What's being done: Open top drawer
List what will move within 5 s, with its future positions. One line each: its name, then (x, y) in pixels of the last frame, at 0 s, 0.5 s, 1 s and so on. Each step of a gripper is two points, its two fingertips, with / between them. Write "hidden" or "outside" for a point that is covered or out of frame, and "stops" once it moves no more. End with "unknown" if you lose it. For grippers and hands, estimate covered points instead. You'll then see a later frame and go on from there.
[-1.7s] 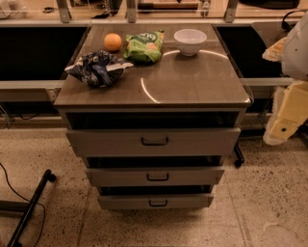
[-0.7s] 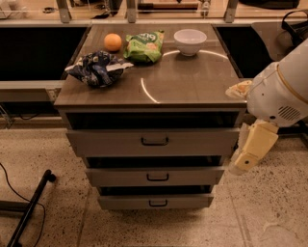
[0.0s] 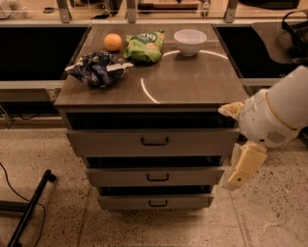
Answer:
robot gripper with yellow fingers: (219, 110)/(228, 188) (216, 119)/(225, 194) (215, 123)/(223, 195) (216, 125)/(223, 193) (215, 127)/(223, 190) (210, 126)/(220, 185) (201, 123)/(215, 179) (195, 121)/(210, 176) (192, 121)/(205, 174) (190, 123)/(202, 173) (191, 129)/(201, 173)

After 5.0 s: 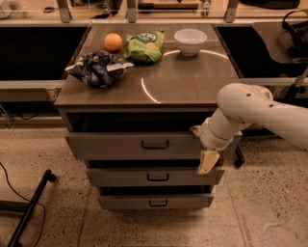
grey top drawer: (154, 136) (154, 144) (154, 148) (154, 147) (154, 147) (154, 146) (154, 146) (154, 146) (154, 147) (154, 147) (154, 150)
robot gripper with yellow fingers: (191, 129)/(201, 173) (195, 146)/(200, 166) (197, 154)/(201, 166) (196, 153)/(200, 165) (196, 152)/(200, 165) (196, 147)/(203, 168) (195, 135)/(209, 177) (194, 131)/(214, 186) (194, 138)/(216, 193) (195, 147)/(216, 198) (198, 155)/(208, 191)

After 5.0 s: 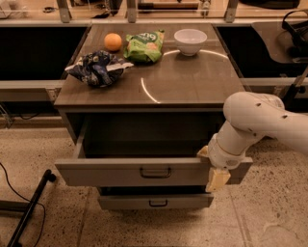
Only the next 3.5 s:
grey top drawer: (154, 150) (154, 157) stops
robot gripper with yellow fingers: (198, 155)/(208, 191) (201, 170)/(209, 191) (203, 175)/(210, 191) (202, 171)/(211, 192) (202, 159)/(214, 196) (207, 143)/(231, 204) (218, 130)/(244, 197) (223, 118)/(252, 187)

